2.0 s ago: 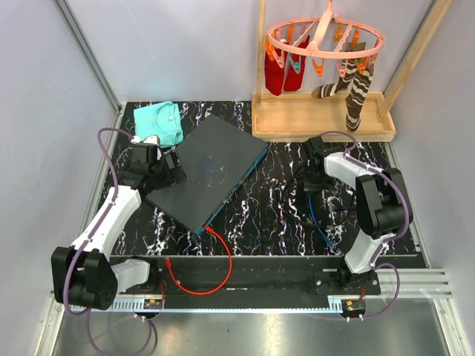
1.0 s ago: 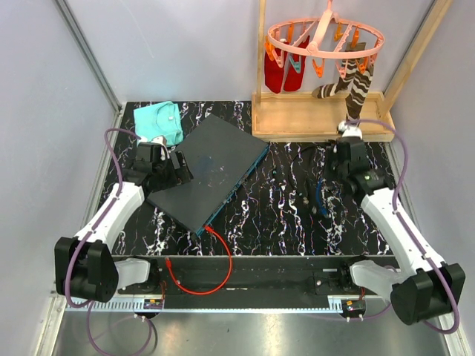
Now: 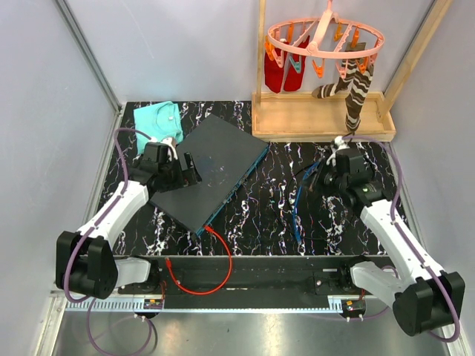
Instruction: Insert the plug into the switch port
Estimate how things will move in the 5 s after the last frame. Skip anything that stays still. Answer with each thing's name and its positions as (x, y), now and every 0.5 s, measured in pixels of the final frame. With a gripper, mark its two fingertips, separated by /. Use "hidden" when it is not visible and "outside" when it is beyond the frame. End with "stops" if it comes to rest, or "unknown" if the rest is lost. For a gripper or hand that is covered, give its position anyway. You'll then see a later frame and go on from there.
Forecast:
blue network cable: (298, 197) (283, 212) (257, 219) (234, 229) (230, 230) (216, 218) (209, 218) (208, 222) (207, 223) (206, 225) (214, 236)
left gripper: (201, 180)/(191, 185) (214, 183)/(200, 188) (223, 180)/(208, 183) (223, 178)/(211, 189) (216, 185)/(211, 190) (205, 181)/(202, 183) (193, 193)/(191, 196) (188, 206)/(187, 209) (190, 210)/(188, 213) (189, 214)/(187, 217) (199, 206)/(193, 212)
right gripper: (310, 184)/(312, 188) (282, 193)/(283, 196) (250, 208)/(252, 212) (227, 212)/(229, 216) (220, 215)/(222, 218) (214, 211)/(219, 219) (229, 199)/(233, 212) (246, 195)/(248, 212) (248, 208)/(256, 220) (248, 213)/(253, 218) (237, 208)/(241, 212)

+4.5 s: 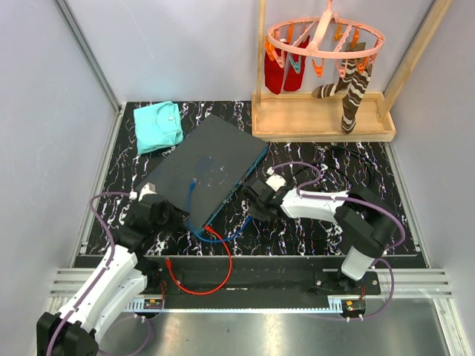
blue network cable: (206, 225) (214, 238) (222, 250) (226, 255) (226, 254) (226, 253) (226, 251) (226, 251) (226, 251) (226, 252) (226, 256)
left gripper: (189, 214)/(187, 217) (200, 205)/(193, 211) (210, 195)/(200, 204) (216, 191)/(206, 201) (218, 193)/(213, 198) (220, 193)/(218, 196) (220, 191)/(218, 194) (220, 191)/(218, 194) (219, 191)/(217, 194) (218, 191)/(217, 194) (211, 184)/(208, 188)
right gripper: (248, 214)/(252, 217) (236, 208)/(240, 211) (225, 202)/(227, 206) (220, 200)/(222, 204) (221, 200)/(223, 204) (222, 201)/(223, 205) (221, 204)/(223, 208) (219, 201)/(221, 205) (218, 200)/(220, 203) (217, 202)/(220, 205) (218, 206)/(220, 209)

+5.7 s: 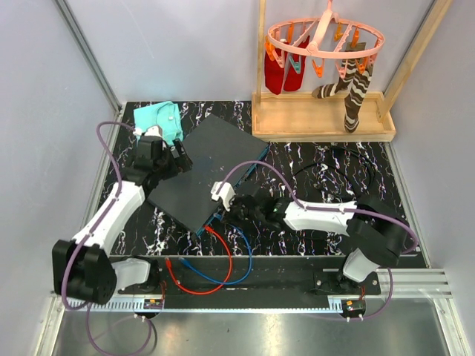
left gripper: (191, 164)/(184, 171) (180, 159)/(170, 166) stops
right gripper: (220, 217)/(223, 220) (216, 220)/(218, 224) (213, 221)/(216, 225) stops

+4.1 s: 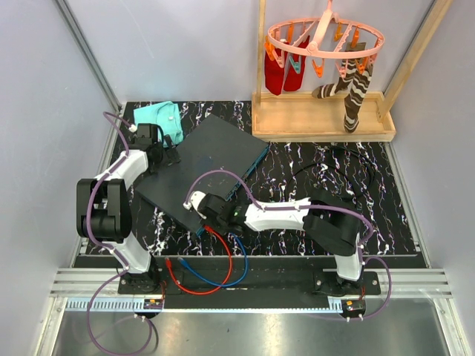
left gripper: (180, 160)/(169, 165) (181, 160)/(170, 165) (181, 160)/(171, 165) (176, 160)/(165, 166) (170, 161)/(159, 166) (172, 161)/(160, 166) (174, 161)/(162, 165) (175, 161)/(162, 164) (176, 160)/(164, 163) (176, 160)/(165, 162) (177, 159)/(167, 161)

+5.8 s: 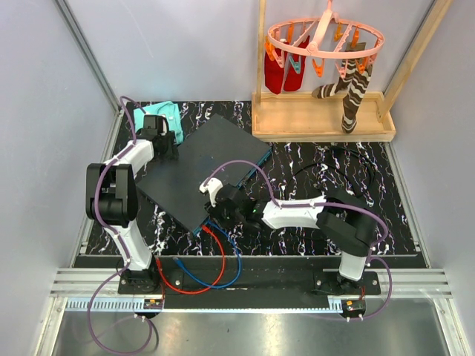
black network cable: (339, 168) (339, 168) (339, 168) (339, 168) (338, 173) (337, 178) (335, 184) (335, 185) (334, 188) (325, 191) (325, 180)
left gripper: (178, 158)/(169, 159) (178, 158)/(169, 159) (178, 158)/(169, 159) (179, 158)/(170, 159) (182, 169)/(173, 171) (185, 181)/(176, 182) (189, 192)/(179, 194) (190, 192)/(180, 194) (191, 192)/(181, 194) (203, 186)/(192, 192) (229, 184)/(215, 191)
right gripper: (208, 213)/(213, 220) (212, 218)/(217, 224) (213, 220)/(217, 225) (212, 220)/(216, 226) (244, 208)/(249, 213) (276, 196)/(283, 200) (309, 183)/(318, 186) (311, 191)/(320, 192) (315, 191)/(319, 192) (289, 189)/(291, 193) (259, 189)/(260, 193)

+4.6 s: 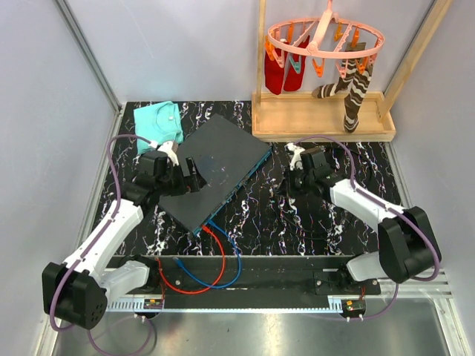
black network cable: (323, 191) (327, 175) (327, 172) (327, 172) (325, 173) (324, 174) (323, 174) (322, 175) stops
left gripper: (206, 184)/(195, 191) (239, 185)/(223, 191) (244, 186)/(236, 190) (241, 188)/(238, 191) (234, 193)/(232, 195) (232, 193)/(230, 196) (223, 187)/(219, 191) (198, 171)/(190, 178) (181, 163)/(171, 170) (172, 160)/(161, 166) (172, 159)/(161, 166)
right gripper: (281, 189)/(283, 193) (249, 189)/(250, 193) (241, 191)/(243, 196) (238, 192)/(241, 197) (237, 193)/(240, 201) (232, 198)/(235, 203) (229, 201)/(231, 204) (229, 208)/(231, 212) (225, 215)/(228, 219) (220, 219)/(222, 222) (218, 218)/(220, 221)

